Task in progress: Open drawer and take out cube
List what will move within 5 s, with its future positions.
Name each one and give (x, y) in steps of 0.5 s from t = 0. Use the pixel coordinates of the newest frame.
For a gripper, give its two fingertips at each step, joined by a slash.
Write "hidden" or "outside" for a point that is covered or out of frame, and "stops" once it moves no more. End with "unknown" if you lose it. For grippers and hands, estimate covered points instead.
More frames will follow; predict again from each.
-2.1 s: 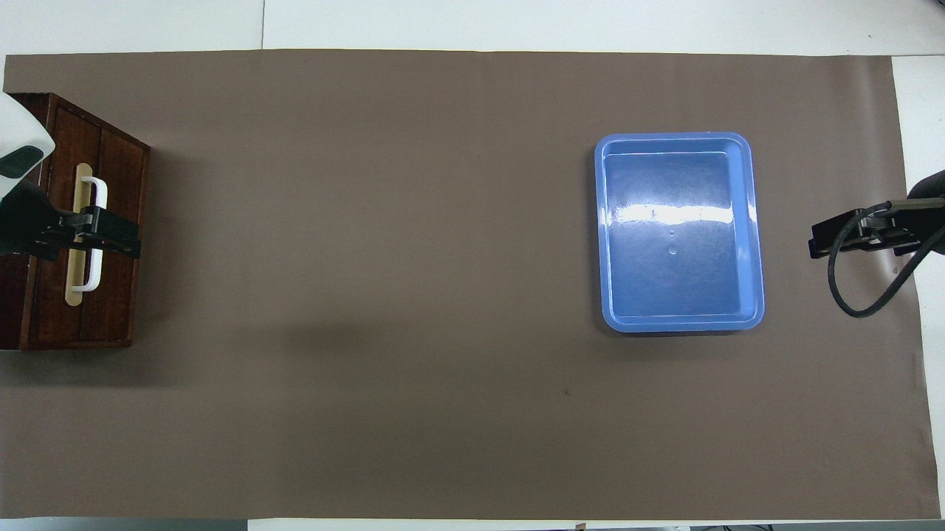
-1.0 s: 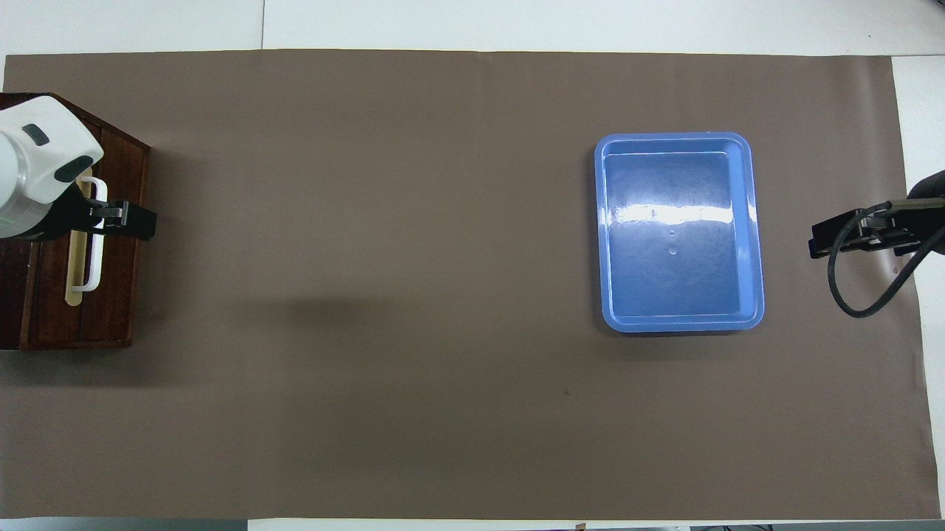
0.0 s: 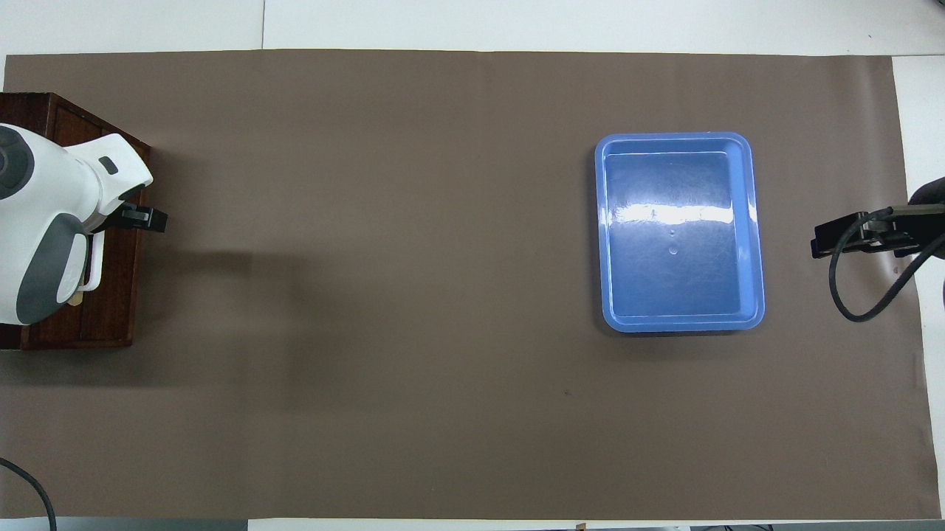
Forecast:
wooden drawer with white handle: (24, 227) (24, 227) (50, 227) (87, 226) (107, 226) (112, 226) stops
robot's left gripper: (146, 220)/(78, 208) (162, 224)/(97, 214) (197, 214)/(134, 208) (243, 215)/(181, 209) (260, 216)/(199, 210) (266, 218)/(205, 213) (243, 204)/(175, 202) (144, 174)/(71, 204) (87, 159)/(63, 222) (88, 192)/(92, 253) (103, 201)/(108, 258)
robot's right gripper: (894, 247)/(817, 248) (896, 251)/(819, 251) (897, 250)/(820, 250) (884, 254)/(810, 234) (788, 258)/(744, 201) (676, 254)/(649, 192) (602, 253)/(583, 193) (576, 261)/(559, 199) (526, 255)/(509, 195) (512, 252)/(496, 193) (514, 251)/(499, 192)

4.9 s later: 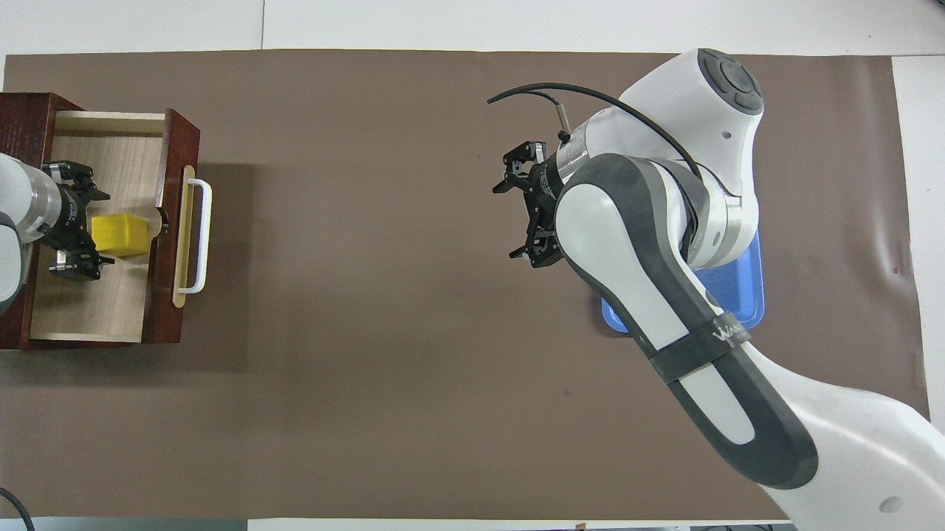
yellow cube: (120, 235) (121, 227) (127, 194) (266, 182) (357, 200) (379, 212) (390, 217) stops
robot's left gripper: (101, 198)/(107, 257) (107, 209)/(112, 244) (113, 176)/(114, 214) (251, 167)/(257, 206) (340, 184)/(348, 222) (365, 200)/(373, 237) stops
robot's right gripper: (514, 251)/(499, 192) (514, 251)/(499, 193) (516, 251)/(500, 192) (517, 251)/(501, 192) (517, 251)/(501, 192) (509, 254)/(493, 195) (474, 250)/(456, 191) (456, 243)/(438, 186) (442, 251)/(425, 194) (420, 247)/(407, 188) (410, 244)/(399, 184)

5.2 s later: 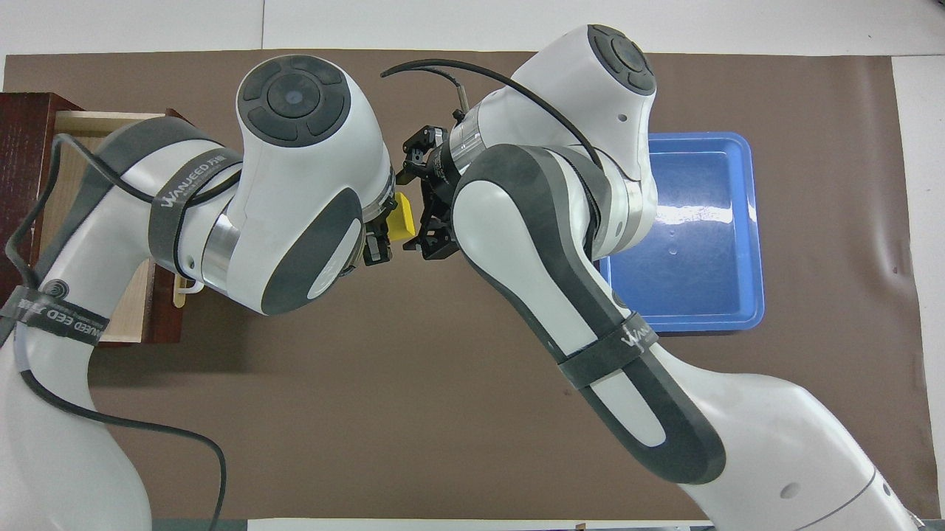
wooden drawer with white handle: (115, 227) (115, 227) (115, 227) (115, 227) (115, 227) (115, 227) (115, 227) (115, 227) (115, 227) (112, 228) (88, 227)
yellow cube: (390, 217) (390, 217) (390, 217) (390, 217) (389, 217) (388, 217) (388, 217) (388, 217) (456, 172) (537, 165) (651, 186)
robot's left gripper: (372, 202)/(380, 239) (372, 202)/(380, 239) (371, 202)/(380, 239) (371, 199)/(381, 241) (358, 183)/(374, 246) (308, 165)/(327, 227) (277, 162)/(293, 225) (229, 189)/(233, 249) (216, 210)/(214, 269) (184, 209)/(176, 267) (155, 206)/(145, 265)
robot's right gripper: (409, 243)/(398, 184) (407, 239)/(397, 184) (403, 232)/(395, 195) (403, 232)/(395, 195) (403, 232)/(395, 195) (403, 232)/(395, 195) (403, 232)/(395, 195) (403, 232)/(396, 195) (467, 189)/(463, 152) (630, 166)/(626, 132) (664, 222)/(659, 191)

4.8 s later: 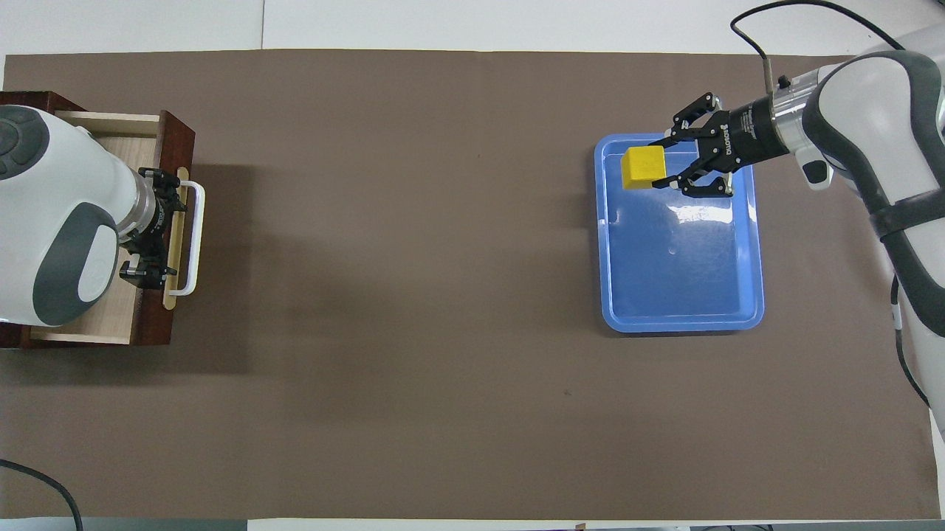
wooden drawer with white handle: (108, 229) (59, 226) (38, 226) (25, 227) stops
yellow cube: (644, 167) (662, 214) (674, 223) (683, 233) (686, 243) (687, 243) (683, 234) stops
robot's left gripper: (171, 208)/(163, 266) (106, 204)/(95, 263) (78, 207)/(64, 267) (75, 209)/(55, 268) (75, 220)/(25, 274) (117, 245)/(44, 275) (133, 255)/(55, 268) (126, 250)/(46, 260) (130, 237)/(51, 242) stops
robot's right gripper: (660, 200)/(656, 168) (675, 230)/(671, 200) (686, 240)/(683, 210) (692, 248)/(690, 218) (694, 257)/(692, 227) (694, 257)/(691, 228) (699, 243)/(694, 204) (714, 246)/(703, 192) (782, 259)/(749, 196) (860, 273)/(789, 229) (873, 265)/(793, 244)

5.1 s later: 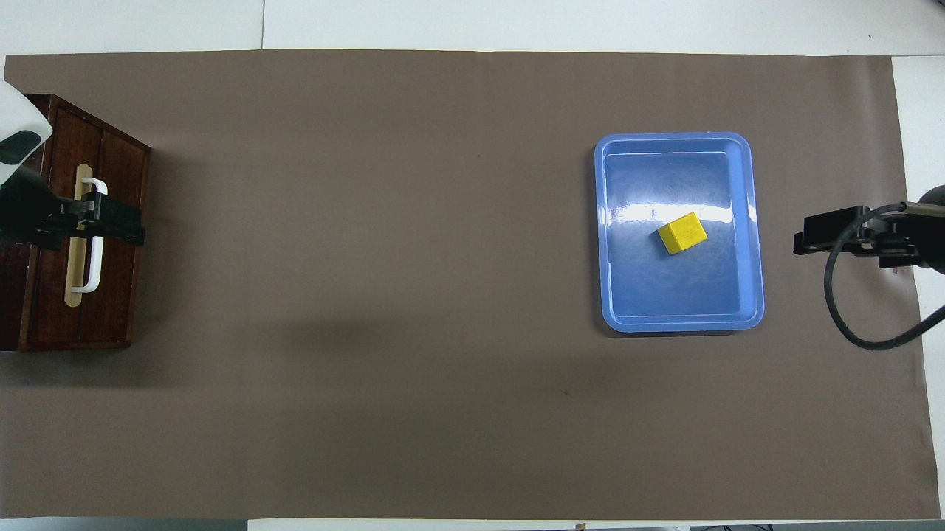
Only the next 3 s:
robot's right gripper: (879, 257)/(800, 244) (892, 248)/(812, 243) (901, 226)/(819, 223) (892, 230)/(812, 226) (877, 237)/(800, 235) stops

